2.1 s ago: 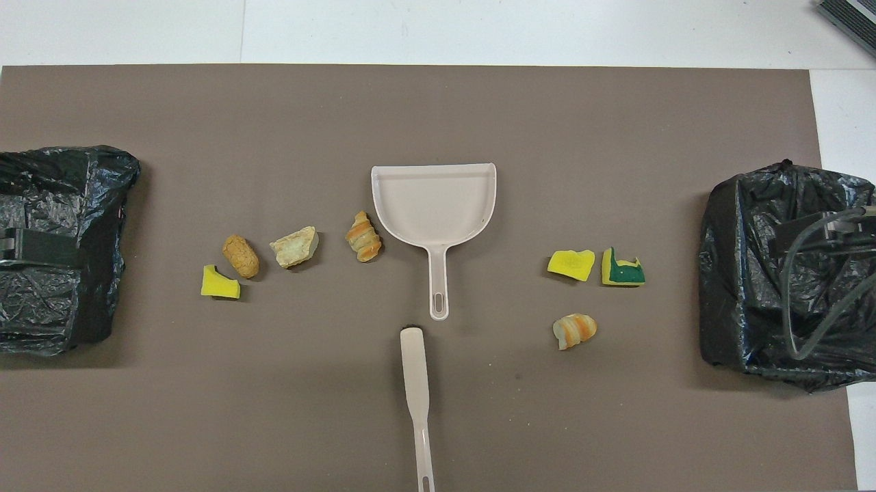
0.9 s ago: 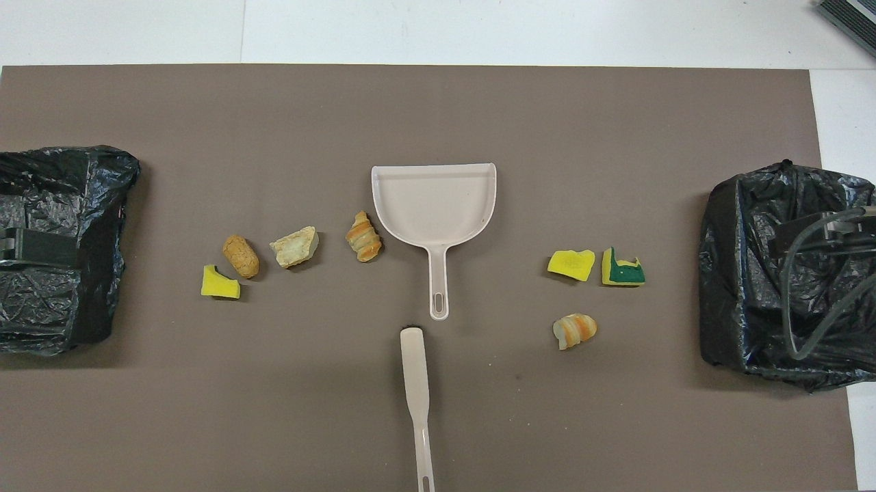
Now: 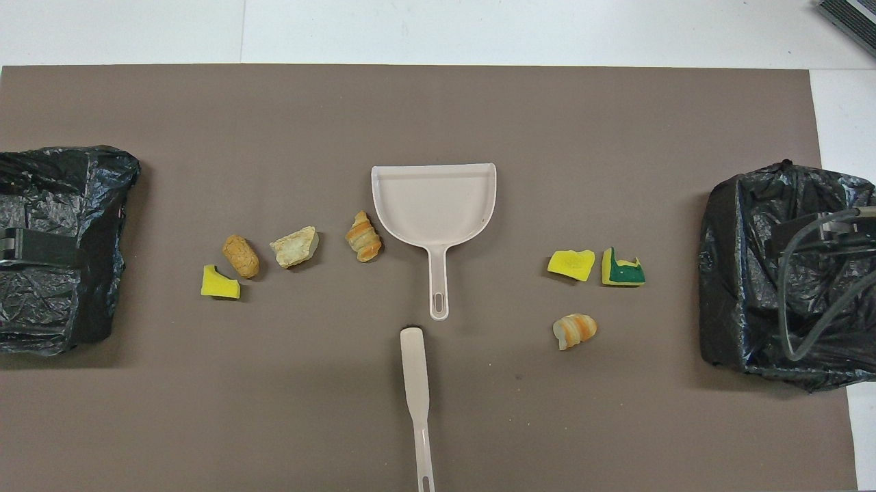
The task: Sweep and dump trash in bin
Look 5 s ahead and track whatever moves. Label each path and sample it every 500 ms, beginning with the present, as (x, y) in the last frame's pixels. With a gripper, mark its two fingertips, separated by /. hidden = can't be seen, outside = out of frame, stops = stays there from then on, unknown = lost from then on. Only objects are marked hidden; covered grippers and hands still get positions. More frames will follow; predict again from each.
beige dustpan: (434, 219) (434, 219) (434, 219) (434, 219) (434, 219) (434, 219) (434, 219) (434, 219) (434, 219) (436, 218) (449, 203)
robot's right gripper: (851, 249)/(773, 248) (850, 249)/(772, 248) (798, 227)/(725, 233) (736, 220)/(670, 235) (655, 224)/(593, 242) (534, 235)/(474, 241) (467, 234)/(413, 238) (448, 260)/(402, 266) (457, 268)/(417, 271) (448, 273)/(431, 274) (456, 264)/(439, 265)

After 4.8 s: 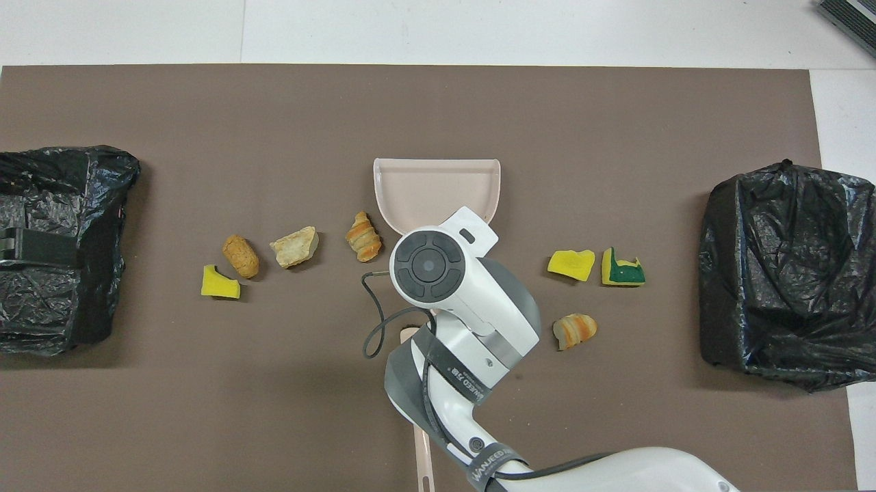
beige dustpan: (437, 213) (471, 186) (510, 197) (512, 234) (509, 265) (504, 277) (504, 282) (504, 287) (505, 288) (504, 287) (499, 280)
beige hand brush: (418, 405) (418, 405) (418, 405) (418, 405) (418, 405) (418, 405) (418, 405) (418, 405) (418, 405) (410, 398) (349, 365)
robot's left gripper: (74, 258)/outside (74, 258)/outside (74, 258)/outside (170, 292)/(87, 292) (344, 383)/(273, 380) (429, 435)/(369, 431) (438, 432)/(384, 427) (441, 441)/(390, 435) (427, 440)/(404, 437) (417, 433)/(403, 432) (368, 398)/(352, 397)
robot's right gripper: (448, 270)/(432, 271) (502, 247)/(483, 251) (575, 235)/(560, 247) (594, 241)/(588, 259) (592, 243)/(594, 262) (582, 246)/(585, 264) (578, 253)/(582, 271) (579, 258)/(583, 275) (580, 258)/(584, 275) (581, 257)/(585, 274) (569, 256)/(573, 273)

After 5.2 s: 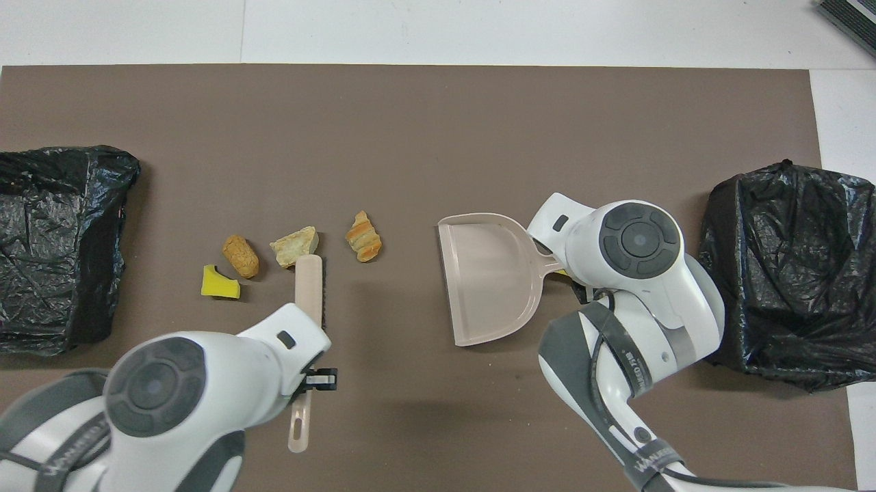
beige dustpan: (495, 276) (488, 266) (485, 265) (485, 265) (474, 269) (460, 273) stops
beige hand brush: (305, 344) (190, 286) (172, 285) (220, 294) (298, 301) (367, 315) (369, 308) (334, 297) (344, 331) (392, 343) (379, 328)
small yellow sponge wedge: (219, 283) (219, 283) (219, 285) (254, 287) (330, 293) (395, 303) (419, 310) (433, 316) (437, 316) (444, 315) (459, 310)
brown oval nugget: (241, 256) (241, 256) (241, 256) (263, 253) (326, 257) (393, 269) (403, 276) (389, 281) (402, 282) (425, 297) (435, 305)
pale bread chunk: (294, 247) (294, 247) (294, 247) (308, 248) (360, 249) (420, 250) (433, 250) (433, 249) (434, 251) (441, 259) (448, 265)
striped croissant piece: (363, 238) (363, 238) (363, 238) (363, 238) (402, 245) (460, 255) (463, 257) (463, 258) (464, 259) (471, 262) (478, 263)
robot's left gripper: (309, 374)/(292, 374) (192, 317)/(176, 318) (163, 314)/(147, 315) (212, 324)/(198, 325) (313, 322)/(299, 322) (373, 346)/(359, 345) (396, 336)/(382, 334) (328, 327)/(313, 328) (349, 360)/(334, 359) (399, 379)/(385, 375) (394, 359)/(380, 356)
robot's right gripper: (570, 248)/(573, 266) (562, 246)/(563, 263) (557, 244)/(559, 261) (556, 245)/(558, 262) (548, 251)/(549, 267) (531, 259)/(532, 276) stops

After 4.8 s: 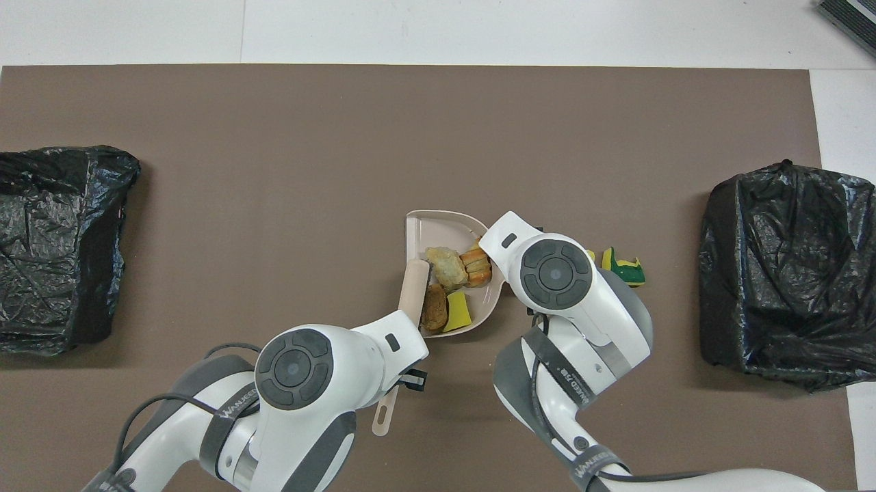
beige dustpan: (460, 273) (466, 268) (482, 247) (549, 232) (635, 226) (745, 233) (837, 254) (866, 281) (873, 266) (872, 246) (867, 248)
beige hand brush: (402, 342) (337, 303) (308, 326) (389, 369) (418, 385) stops
small yellow sponge wedge: (457, 312) (462, 307) (478, 288) (549, 275) (638, 270) (747, 278) (843, 298) (858, 321) (870, 315) (863, 294) (845, 301)
brown oval nugget: (434, 307) (438, 301) (452, 283) (519, 270) (606, 266) (716, 274) (809, 295) (786, 326) (773, 335) stops
pale bread chunk: (445, 267) (452, 263) (467, 242) (532, 224) (618, 219) (727, 226) (815, 244) (786, 277) (765, 289) stops
striped croissant piece: (476, 265) (481, 259) (500, 238) (565, 219) (652, 212) (760, 221) (853, 239) (834, 268) (810, 283) stops
robot's left gripper: (403, 370)/(389, 367) (341, 335)/(324, 333) (310, 355)/(293, 355) (408, 404)/(393, 405) (428, 415)/(413, 416) (428, 411)/(404, 413) (401, 345)/(350, 360) (322, 304)/(269, 313) (240, 288)/(184, 291) (194, 279)/(130, 282) (120, 288)/(39, 288)
robot's right gripper: (532, 259)/(532, 276) (537, 257)/(537, 273) (559, 235)/(559, 253) (632, 206)/(633, 225) (727, 195)/(730, 214) (847, 205)/(850, 225) outside outside outside outside outside

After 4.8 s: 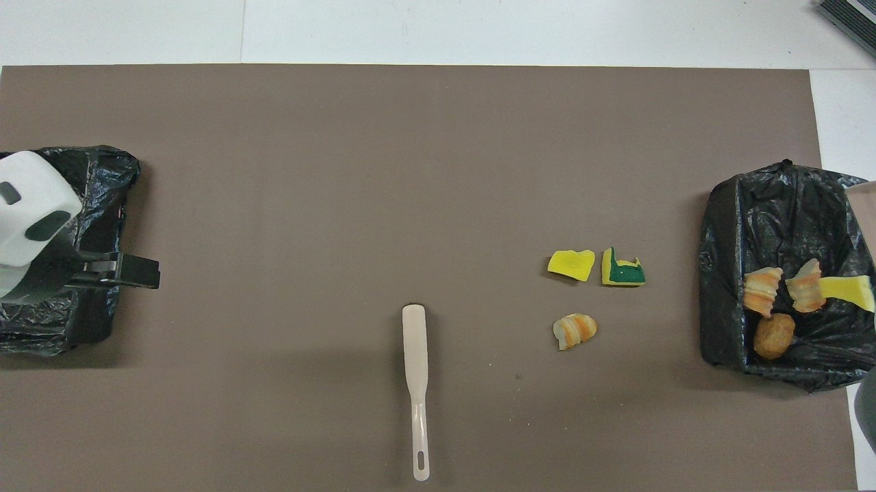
beige dustpan: (871, 246) (860, 252) (800, 244) (719, 219) (633, 199) (546, 198) (477, 200) (440, 203) (432, 207) stops
small yellow sponge wedge: (849, 291) (838, 317) (836, 323) hidden hidden hidden (836, 323) stops
robot's left gripper: (152, 277)/(78, 278) (110, 282)/(27, 279) (93, 267)/(9, 267) (76, 259)/outside (70, 259)/outside (70, 259)/outside (63, 259)/outside (65, 258)/outside (65, 262)/outside (63, 267)/outside (63, 270)/outside
robot's right gripper: outside outside outside (813, 263)/(798, 280) (691, 264)/(671, 273) (575, 272)/(555, 275) (494, 265)/(475, 266) (447, 263)/(430, 263) (453, 257)/(415, 256) (470, 271)/(416, 271) (449, 356)/(395, 353)

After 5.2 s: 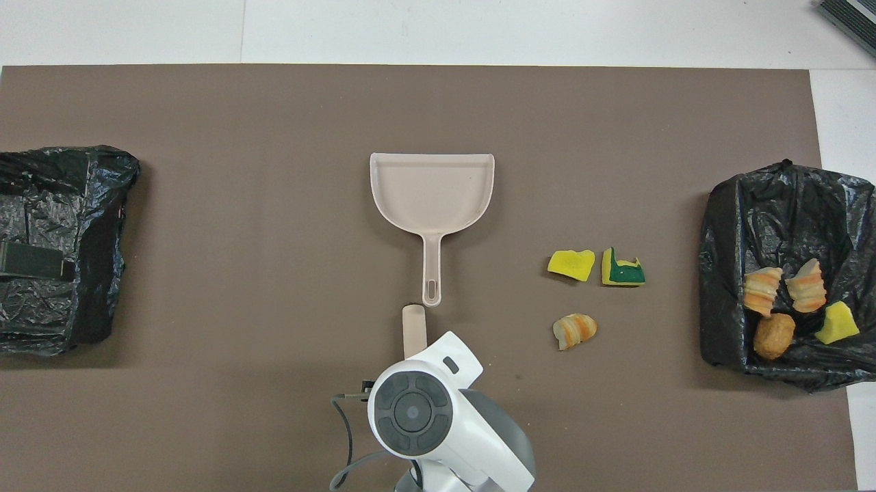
beige hand brush: (416, 385) (416, 385) (422, 386) (435, 389) (493, 375) (574, 355) (645, 330) (656, 318) (657, 319) (641, 324) (623, 328)
green and yellow sponge piece: (621, 269) (621, 269) (621, 269) (621, 269) (621, 269) (621, 269) (623, 269) (635, 268) (623, 278) (608, 282) (594, 284)
robot's left gripper: (63, 270)/outside (66, 275)/outside (68, 276)/outside (79, 259)/outside (152, 230)/(77, 232) (292, 216)/(226, 219) (393, 233)/(335, 236) (439, 229)/(385, 235) (451, 254)/(400, 257) (456, 275)/(407, 276) (437, 272)/(418, 272)
robot's right gripper: (443, 387)/(389, 383) (453, 427)/(403, 427) (433, 424)/(404, 424) (433, 424)/(419, 424) (494, 426)/(479, 424) (566, 390)/(551, 385) (638, 358)/(622, 354) (667, 348)/(652, 347) (679, 350)/(665, 353) (660, 356)/(646, 359) (631, 363)/(617, 364)

